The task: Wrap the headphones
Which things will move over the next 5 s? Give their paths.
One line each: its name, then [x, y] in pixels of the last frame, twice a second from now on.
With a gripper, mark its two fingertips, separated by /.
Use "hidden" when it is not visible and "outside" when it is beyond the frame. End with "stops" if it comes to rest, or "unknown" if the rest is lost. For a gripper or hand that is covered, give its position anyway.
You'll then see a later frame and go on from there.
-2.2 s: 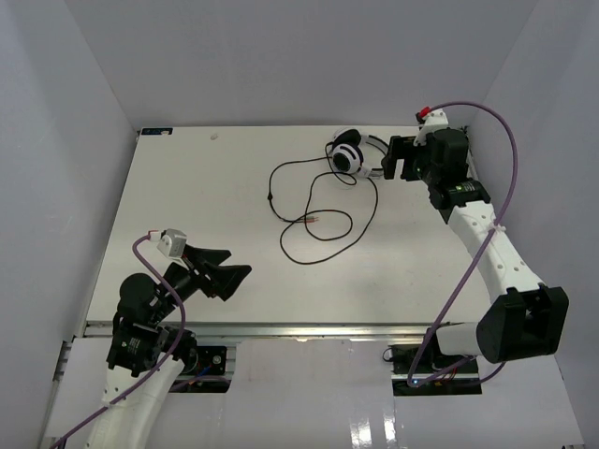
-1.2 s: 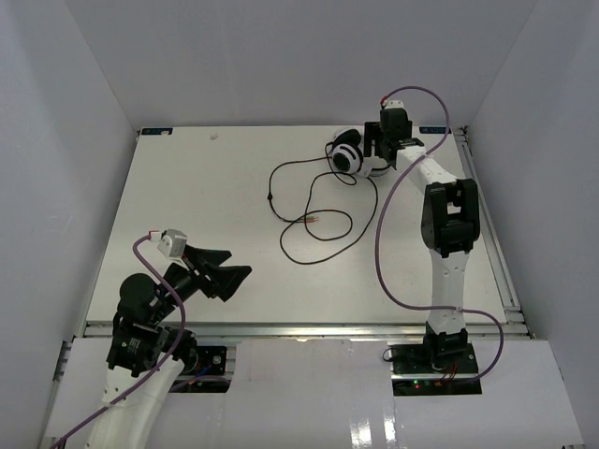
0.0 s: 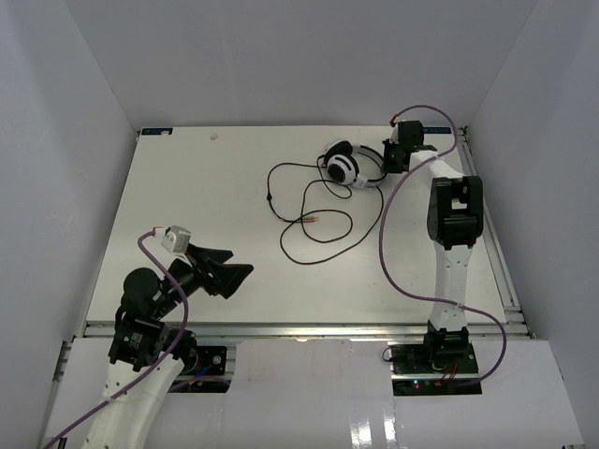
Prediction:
white and black headphones: [354, 165] [353, 214] [349, 253] [347, 257] [344, 256] [337, 211] [331, 163] [342, 154] [360, 137] [366, 134] [359, 188]
black headphone cable: [321, 211] [320, 226] [313, 233] [314, 235] [317, 236] [320, 238] [322, 240] [324, 237] [327, 232] stops
robot's left gripper: [233, 251]/[252, 264] [243, 251]/[260, 265] [247, 255]/[261, 271] [248, 256]/[263, 270] [249, 256]/[263, 270] [251, 257]/[265, 270] [273, 230]/[287, 252] [308, 207]/[328, 228] [334, 217]/[337, 220] [339, 221]/[339, 221] [305, 201]/[305, 201]
robot's right gripper: [382, 171]/[383, 171] [380, 209]/[380, 209] [375, 238]/[376, 238] [372, 242]/[373, 241] [366, 238]/[368, 237] [363, 204]/[364, 203] [366, 129]/[367, 128] [368, 136]/[369, 135] [399, 118]/[400, 118] [397, 120]/[398, 120] [378, 143]/[378, 142]

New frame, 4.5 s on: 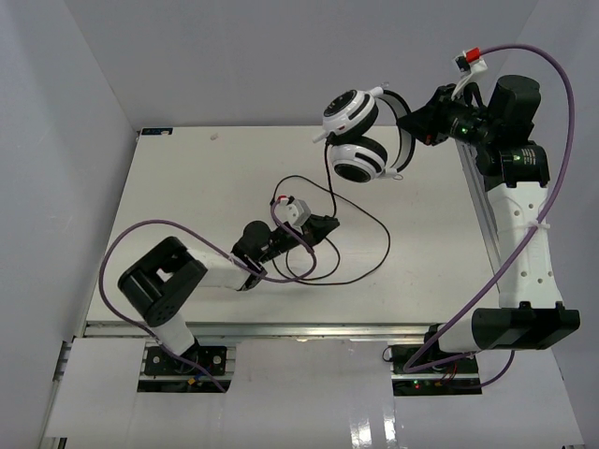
white and black headphones: [366, 134] [359, 191] [358, 235] [348, 228] [339, 222] [330, 215] [318, 205] [316, 189] [336, 140] [357, 131] [355, 140]
black headphone cable: [328, 231] [324, 233] [321, 234] [321, 233] [320, 231] [320, 231] [322, 235] [324, 233] [328, 221] [337, 212] [337, 214]
robot's left gripper: [339, 221]/[339, 221] [305, 201]/[305, 201] [295, 181]/[295, 181] [307, 199]/[307, 199] [310, 192]/[310, 192] [303, 178]/[303, 178] [309, 188]/[309, 188] [338, 197]/[338, 197] [345, 224]/[350, 227] [321, 250]/[322, 250] [340, 227]/[353, 248]
robot's right gripper: [397, 120]/[398, 120] [378, 143]/[378, 142] [376, 195]/[376, 194] [374, 166]/[375, 166] [352, 166]/[353, 165] [354, 182]/[355, 181] [351, 172]/[352, 171] [347, 170]/[348, 170] [370, 142]/[371, 142] [392, 136]/[393, 136] [392, 133]/[393, 133]

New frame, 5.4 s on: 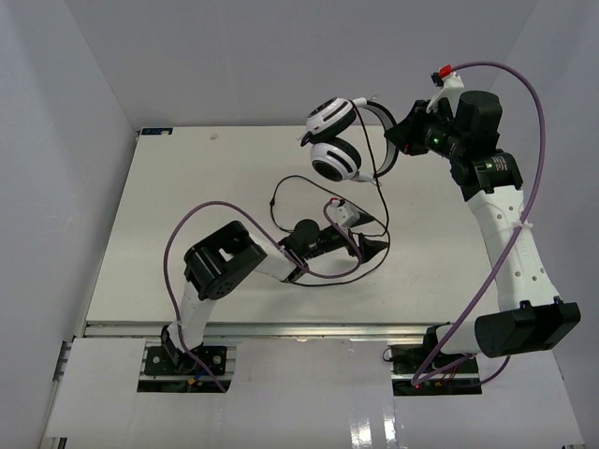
white and black headphones: [349, 140] [348, 143] [354, 148] [356, 162] [357, 209] [352, 237] [346, 228] [344, 219] [340, 171] [355, 137] [355, 170]
black headphone cable: [335, 213] [335, 215] [333, 218] [329, 222] [323, 235] [321, 236] [320, 235] [320, 232] [333, 225] [343, 210] [340, 215]
robot's left gripper: [375, 219]/[389, 243] [389, 228]/[391, 230] [360, 258]/[360, 258] [330, 242]/[330, 242] [312, 222]/[312, 222] [308, 235]/[308, 235] [309, 224]/[309, 222] [323, 221]/[322, 220] [342, 234]/[340, 240] [351, 250]/[352, 257] [320, 230]/[321, 232]
robot's right gripper: [386, 132]/[387, 132] [383, 134]/[384, 134] [397, 133]/[398, 132] [387, 137]/[388, 136] [391, 172]/[391, 171] [361, 196]/[361, 195] [364, 183]/[364, 182] [365, 179]/[365, 178] [374, 153]/[375, 153] [386, 140]/[387, 140] [390, 143]/[391, 142]

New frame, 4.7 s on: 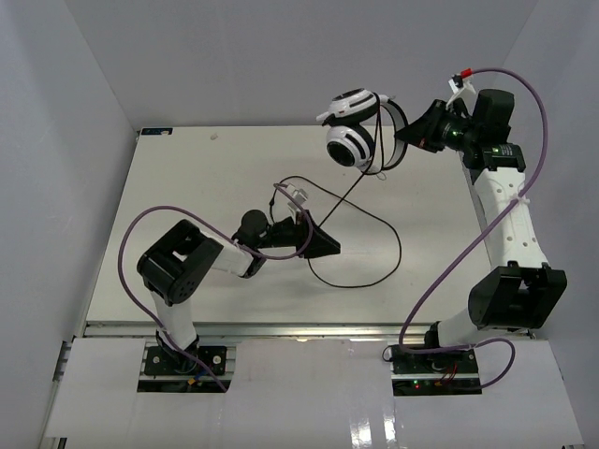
white and black headphones: [364, 130] [348, 196] [344, 236] [338, 235] [336, 227] [335, 224] [329, 221] [328, 208] [332, 190] [325, 182] [327, 158]
black headphone cable: [346, 204] [336, 222] [329, 225] [327, 223] [325, 219] [323, 216] [321, 214] [315, 211] [312, 207] [318, 208] [318, 197]
robot's left gripper: [339, 245]/[340, 249] [318, 228]/[318, 230] [304, 221]/[303, 224] [306, 219]/[304, 218] [309, 210]/[307, 210] [308, 207]/[306, 208] [306, 205]/[305, 209] [307, 172]/[310, 175] [308, 162]/[312, 163] [320, 164]/[325, 162] [334, 166]/[345, 159]
robot's right gripper: [395, 133]/[396, 133] [369, 152]/[369, 151] [360, 200]/[360, 199] [355, 183]/[355, 181] [352, 182]/[352, 181] [358, 182]/[358, 181] [351, 182]/[351, 180] [355, 165]/[356, 164] [367, 147]/[368, 145] [359, 152]/[361, 152] [367, 157]/[368, 157]

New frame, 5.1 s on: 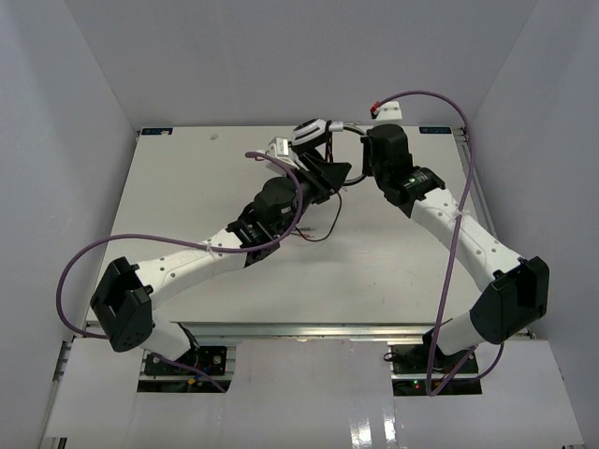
white and black headphones: [328, 152] [326, 143] [327, 141] [334, 130] [342, 128] [341, 132] [345, 142] [359, 165] [373, 189] [359, 163] [348, 149]
black headphone cable: [318, 194] [317, 189] [321, 188] [326, 189] [336, 185] [335, 186] [334, 190] [332, 199] [330, 208] [329, 199] [328, 194]
robot's left gripper: [337, 169]/[348, 163] [347, 181]/[364, 174] [349, 225]/[376, 231] [319, 248]/[338, 261] [321, 236]/[342, 256] [357, 229]/[376, 253] [376, 219]/[386, 229] [339, 238]/[339, 238] [312, 223]/[312, 223] [330, 241]/[330, 241] [337, 257]/[337, 257]
robot's right gripper: [370, 154]/[371, 154] [366, 147]/[368, 147] [373, 135]/[375, 135] [371, 129]/[372, 129] [376, 119]/[377, 118] [373, 122]/[375, 122] [372, 125]/[373, 125] [394, 130]/[396, 130] [403, 143]/[404, 142] [394, 137]/[395, 136] [383, 129]/[384, 129]

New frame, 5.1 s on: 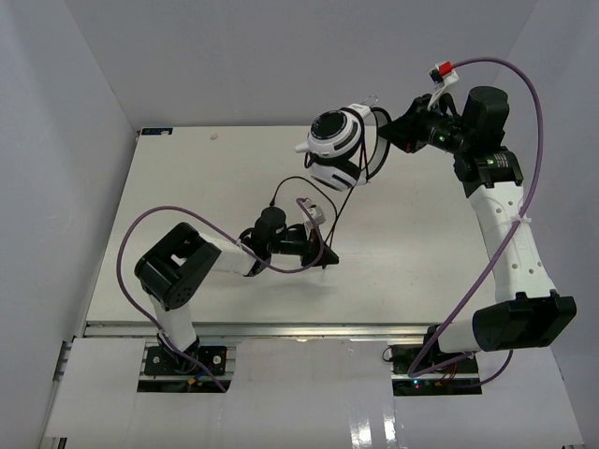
white and black headphones: [346, 147] [356, 190] [352, 204] [343, 209] [332, 192] [333, 144] [344, 147] [349, 151] [360, 120] [387, 93] [392, 94]
black headphone cable: [328, 194] [324, 206] [318, 209] [310, 210] [308, 205] [320, 195] [329, 201] [328, 199] [336, 189] [353, 173] [356, 171]
robot's left gripper: [339, 260]/[339, 260] [314, 226]/[314, 226] [312, 203]/[312, 203] [311, 212]/[311, 212] [324, 194]/[324, 192] [360, 239]/[360, 241] [374, 265]/[375, 268] [355, 262]/[356, 265] [345, 270]/[347, 274] [337, 268]/[340, 273] [326, 255]/[329, 261]
robot's right gripper: [377, 129]/[378, 128] [385, 147]/[386, 146] [371, 193]/[371, 192] [375, 169]/[376, 167] [365, 164]/[366, 163] [374, 133]/[375, 132] [383, 144]/[384, 144] [390, 136]/[393, 137] [396, 117]/[397, 117] [416, 105]/[417, 106] [420, 101]/[421, 102]

